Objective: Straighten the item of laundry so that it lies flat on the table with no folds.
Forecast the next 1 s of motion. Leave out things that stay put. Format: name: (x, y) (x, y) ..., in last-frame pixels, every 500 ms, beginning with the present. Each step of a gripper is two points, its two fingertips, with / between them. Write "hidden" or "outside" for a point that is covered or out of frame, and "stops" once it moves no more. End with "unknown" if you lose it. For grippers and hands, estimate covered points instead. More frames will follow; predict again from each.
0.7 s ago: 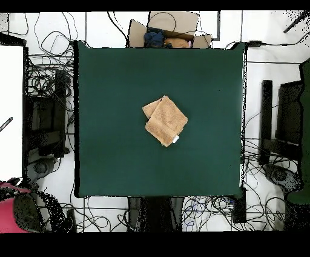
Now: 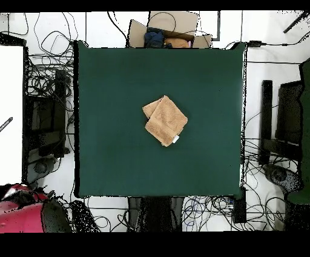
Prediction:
gripper: (34, 183)/(47, 188) (77, 189)/(91, 193) (123, 184)/(137, 183)

